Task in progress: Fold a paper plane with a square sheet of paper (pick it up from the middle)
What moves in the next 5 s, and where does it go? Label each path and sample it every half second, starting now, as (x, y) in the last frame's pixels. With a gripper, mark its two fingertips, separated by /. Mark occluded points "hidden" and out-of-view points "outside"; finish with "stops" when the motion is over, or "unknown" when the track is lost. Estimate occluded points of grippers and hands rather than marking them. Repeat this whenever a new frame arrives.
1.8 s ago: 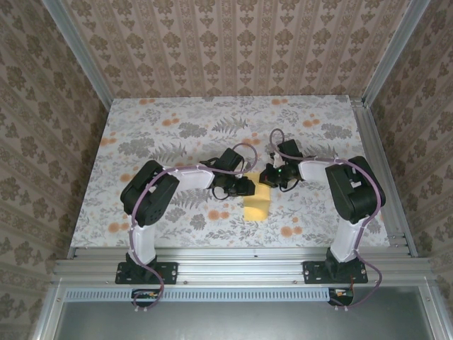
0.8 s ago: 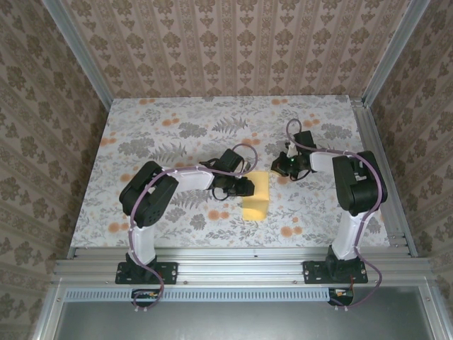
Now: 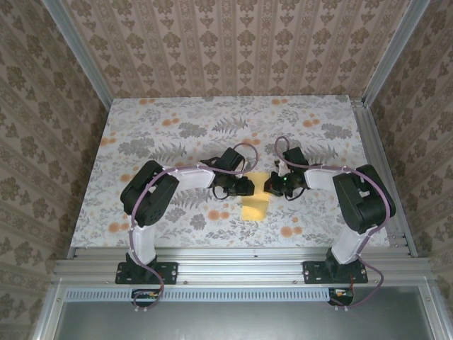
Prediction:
robot's right gripper: (264, 191)/(265, 191) (271, 191)/(271, 191) (260, 204)/(260, 204) (264, 210)/(265, 210) (269, 216)/(270, 216) (260, 215)/(260, 215) (265, 222)/(265, 222) (263, 207)/(264, 207) (259, 192)/(259, 192) (266, 180)/(266, 180) (269, 176)/(269, 176)

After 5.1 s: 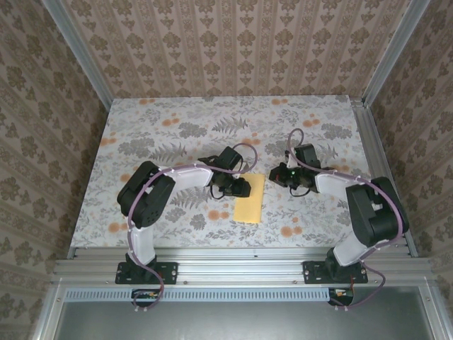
yellow paper sheet: (249, 198) (249, 198) (248, 197) (247, 197) (247, 197) (246, 196) (246, 195) (245, 183) (245, 177) stops
robot's left gripper: (240, 194)/(247, 195) (238, 193)/(247, 193) (226, 200)/(237, 200) (226, 207)/(237, 205) (232, 205)/(239, 204) (232, 206)/(239, 206) (230, 203)/(239, 203) (221, 186)/(232, 183) (221, 191)/(232, 186) (227, 187)/(234, 182) (227, 186)/(233, 182)
robot's right gripper: (268, 178)/(268, 178) (260, 197)/(262, 198) (258, 202)/(261, 203) (257, 203)/(261, 205) (252, 201)/(257, 204) (247, 202)/(251, 206) (248, 204)/(248, 204) (247, 189)/(247, 189) (245, 179)/(245, 179) stops

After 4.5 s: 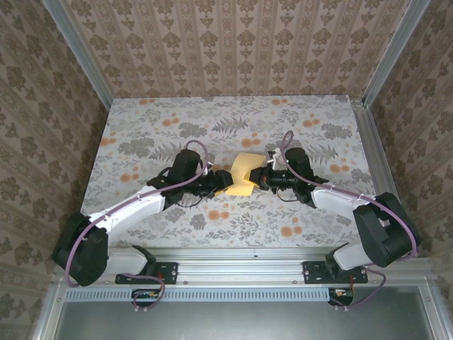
yellow paper sheet: (245, 174) (245, 173) (245, 173) (246, 172) (247, 184) (250, 190) (255, 192) stops
robot's left gripper: (227, 187)/(234, 182) (227, 186)/(233, 182) (225, 184)/(231, 181) (229, 185)/(229, 185) (230, 195)/(230, 195) (237, 199)/(237, 199) (238, 201)/(238, 201) (242, 200)/(242, 200) (244, 198)/(245, 198) (247, 198)/(248, 197) (253, 196)/(254, 195)
robot's right gripper: (245, 178)/(245, 178) (245, 178)/(245, 179) (245, 178)/(245, 179) (246, 177)/(246, 178) (245, 191)/(245, 192) (250, 198)/(255, 202) (262, 196)/(268, 199) (264, 199)/(268, 202) (264, 200)/(266, 201) stops

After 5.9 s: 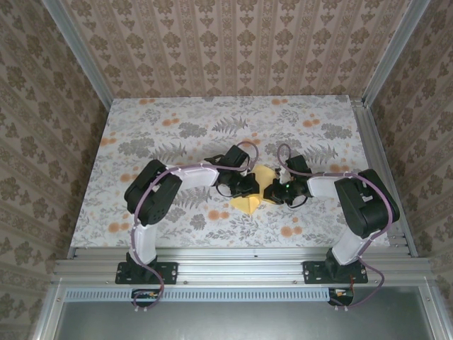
robot's left gripper: (257, 194)/(258, 194) (257, 196)/(258, 195) (256, 195)/(257, 195) (255, 194)/(256, 194) (255, 194)/(261, 193) (256, 194)/(263, 191) (256, 194)/(261, 192) (255, 193)/(261, 191) (255, 192)/(261, 189) (254, 184)/(259, 181) (251, 190)/(254, 189)

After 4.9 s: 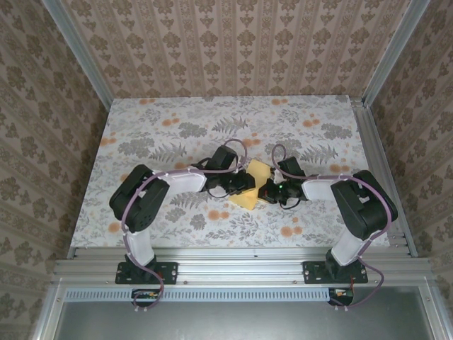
robot's right gripper: (258, 198)/(258, 198) (258, 198)/(258, 198) (258, 198)/(258, 198) (258, 198)/(259, 198) (259, 198)/(259, 198) (258, 191)/(258, 191) (246, 199)/(246, 199) (247, 201)/(247, 202) (248, 206)/(248, 206) (249, 211)/(250, 211) (249, 204)/(251, 205)

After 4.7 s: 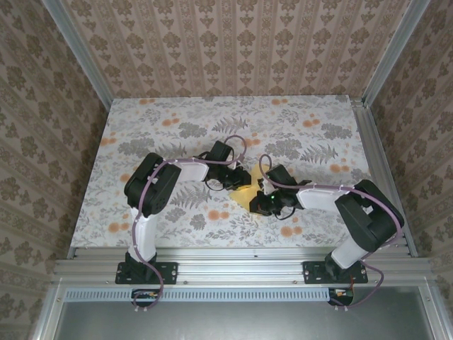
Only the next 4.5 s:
robot's left gripper: (248, 187)/(251, 185) (248, 187)/(251, 185) (248, 187)/(251, 186) (248, 188)/(253, 186) (247, 188)/(252, 186) (245, 187)/(251, 185) (240, 177)/(245, 175) (238, 174)/(245, 172) (249, 192)/(254, 191) (250, 193)/(253, 193)
robot's right gripper: (249, 211)/(250, 212) (250, 204)/(251, 204) (249, 205)/(249, 206) (249, 205)/(250, 206) (250, 207)/(250, 208) (250, 208)/(250, 208) (250, 208)/(250, 208) (249, 207)/(251, 208) (256, 192)/(257, 193) (255, 195)/(256, 195)

